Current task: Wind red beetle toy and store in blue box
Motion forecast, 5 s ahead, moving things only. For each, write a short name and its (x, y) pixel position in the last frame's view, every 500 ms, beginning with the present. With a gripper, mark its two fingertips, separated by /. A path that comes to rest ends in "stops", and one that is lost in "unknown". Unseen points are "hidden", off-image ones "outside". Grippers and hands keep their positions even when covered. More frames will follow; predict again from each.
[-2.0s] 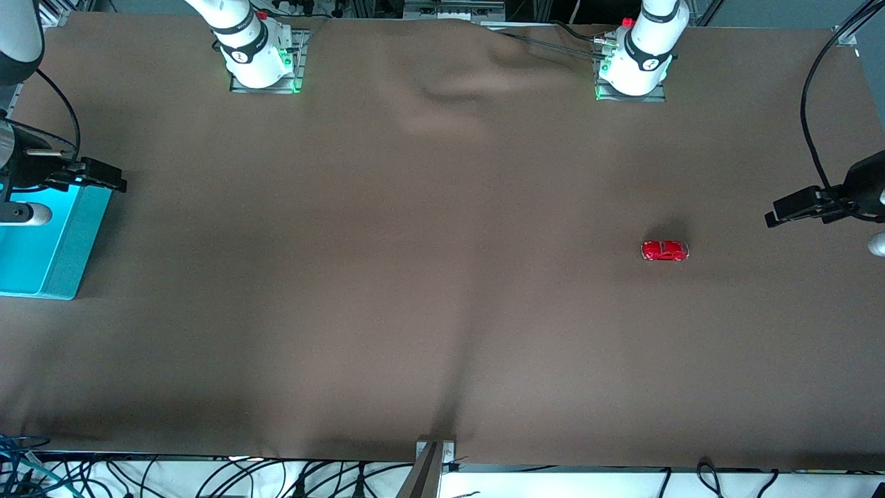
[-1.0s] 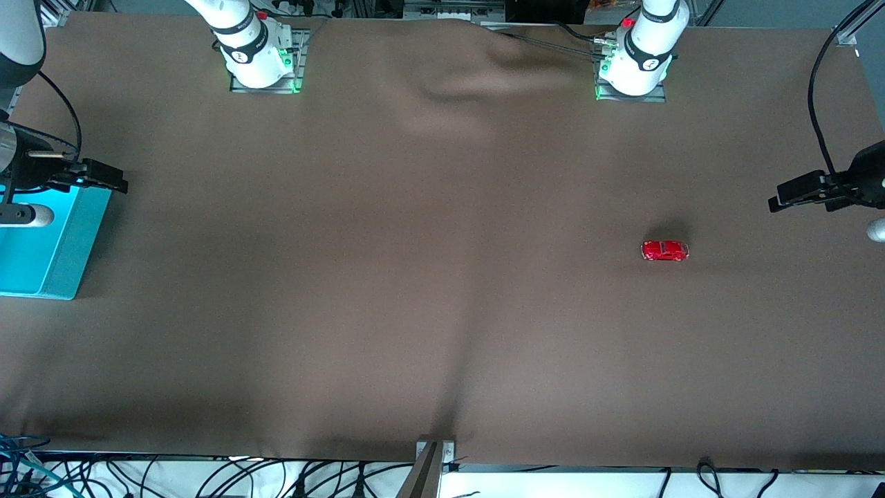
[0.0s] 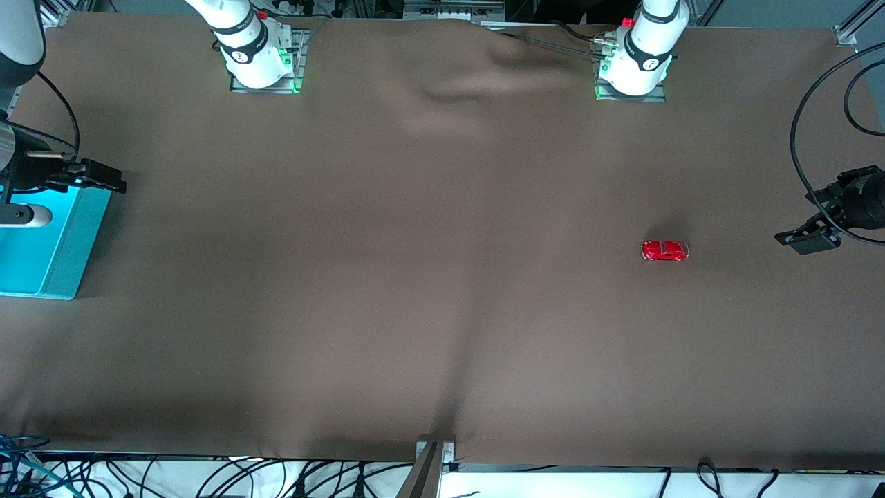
red beetle toy car: (665, 250) (665, 250) (665, 250) (665, 250) (665, 250) (665, 250) (665, 250) (665, 250) (663, 248) (648, 254) (619, 256)
robot's left gripper: (779, 238)/(807, 200) (764, 262)/(775, 217) (743, 275)/(744, 232) (710, 274)/(709, 234) (687, 270)/(684, 232) (675, 269)/(670, 234) (669, 266)/(666, 232) (666, 263)/(664, 230) (666, 257)/(665, 240) (649, 267)/(649, 250) (622, 265)/(621, 248)

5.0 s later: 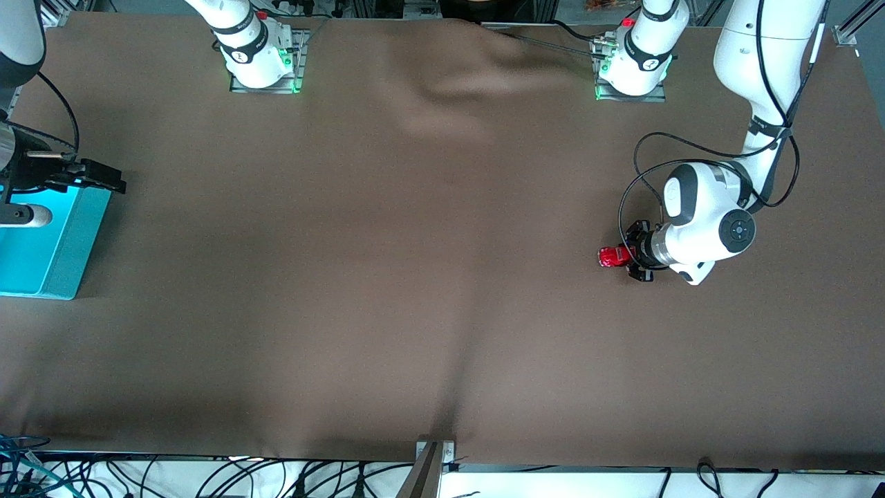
red beetle toy car: (619, 256) (619, 255) (633, 255) (656, 255) (670, 255) (675, 255) (675, 255) (585, 253) (427, 250) (264, 250) (154, 252)
robot's left gripper: (622, 265)/(621, 248) (620, 264)/(619, 247) (634, 264)/(634, 247) (659, 265)/(659, 248) (671, 265)/(671, 248) (678, 265)/(679, 248) (682, 268)/(683, 245) stops

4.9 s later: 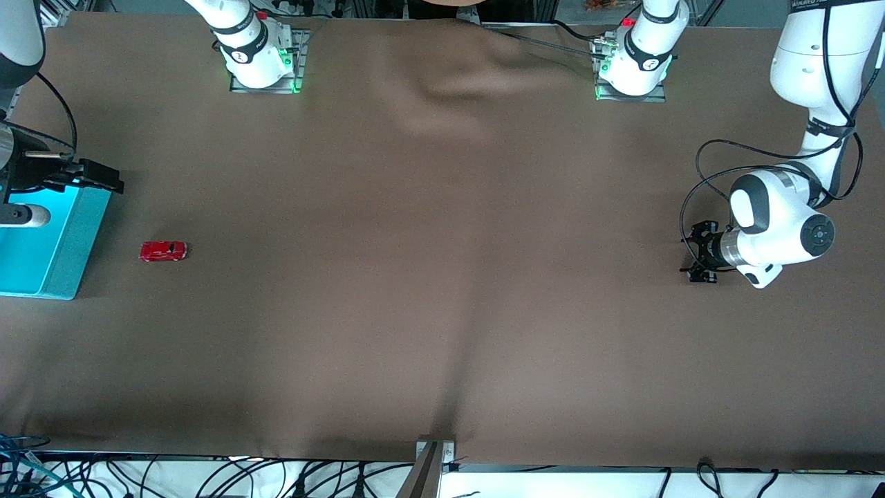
red beetle toy car: (163, 252) (118, 253) stops
robot's left gripper: (683, 271)/(684, 243) (683, 271)/(684, 243) (706, 286)/(706, 256) (713, 287)/(715, 256) (727, 292)/(739, 255) (743, 280)/(768, 247) (776, 272)/(816, 253) (782, 263)/(828, 250) (777, 261)/(824, 251) (775, 254)/(823, 247) (770, 254)/(819, 247)
robot's right gripper: (66, 187)/(119, 188) (67, 187)/(120, 188) (71, 188)/(124, 189) (73, 189)/(126, 189) (68, 191)/(123, 191) (73, 192)/(127, 192) (66, 194)/(121, 196) (62, 203)/(111, 216) (73, 217)/(112, 238) (81, 223)/(111, 249) (94, 232)/(112, 263)

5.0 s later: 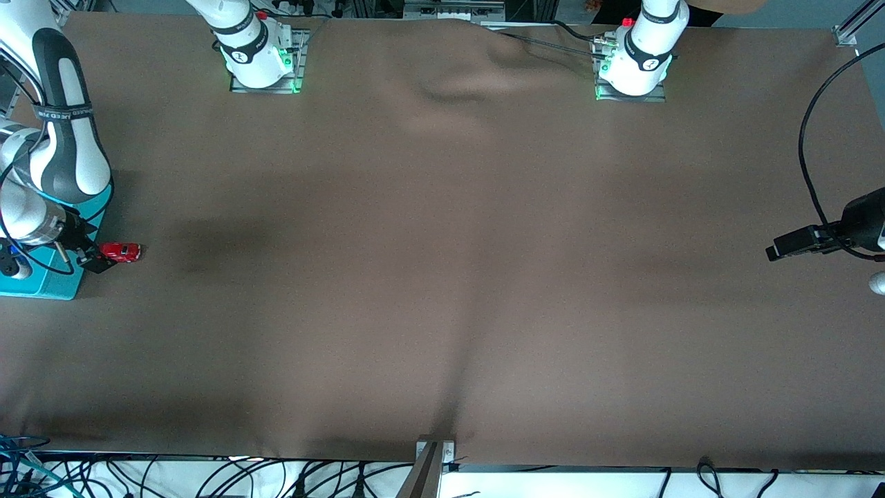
red beetle toy car: (118, 253) (118, 253) (116, 253) (119, 250) (130, 255) (133, 244) (122, 228) (96, 219) (50, 205) (17, 192) (15, 193)
robot's right gripper: (94, 232)/(112, 263) (105, 237)/(113, 269) (104, 233)/(110, 265) (110, 243)/(113, 259) (122, 247)/(125, 263) (122, 240)/(130, 255) (109, 226)/(125, 236) (85, 220)/(105, 227) (38, 208)/(60, 212) outside/(23, 195) (3, 196)/(25, 196)

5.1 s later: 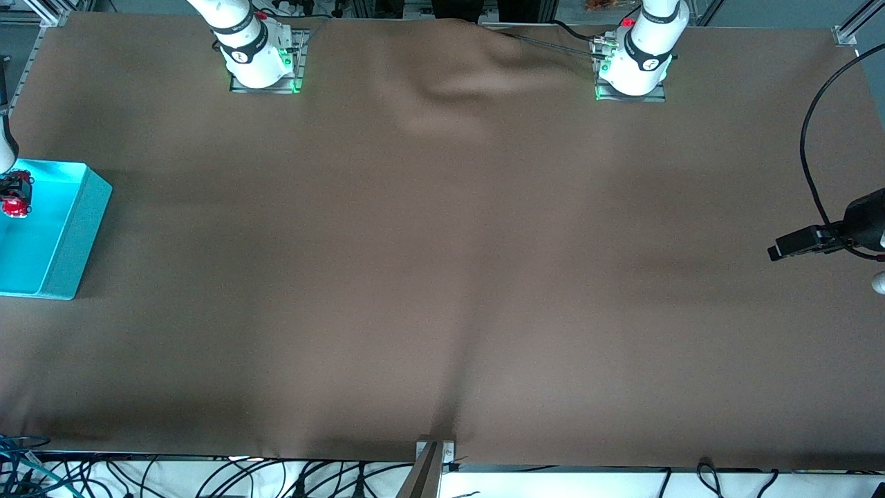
robot's right gripper: (6, 197)/(28, 197) (21, 200)/(41, 198) (2, 195)/(22, 194) (26, 199)/(47, 197) (15, 206)/(46, 204) outside/(16, 207) outside/(14, 196) outside/(8, 173) outside/(20, 160) (2, 160)/(49, 149) (28, 140)/(77, 128)

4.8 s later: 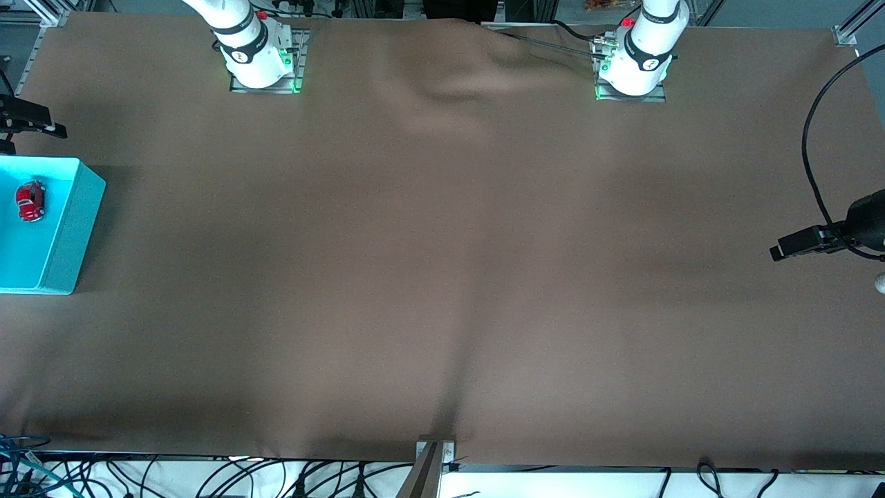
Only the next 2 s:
robot's right gripper: (16, 148)/(64, 134) (61, 134)/(112, 124) (80, 139)/(133, 133) (80, 172)/(135, 166) (68, 177)/(122, 174)

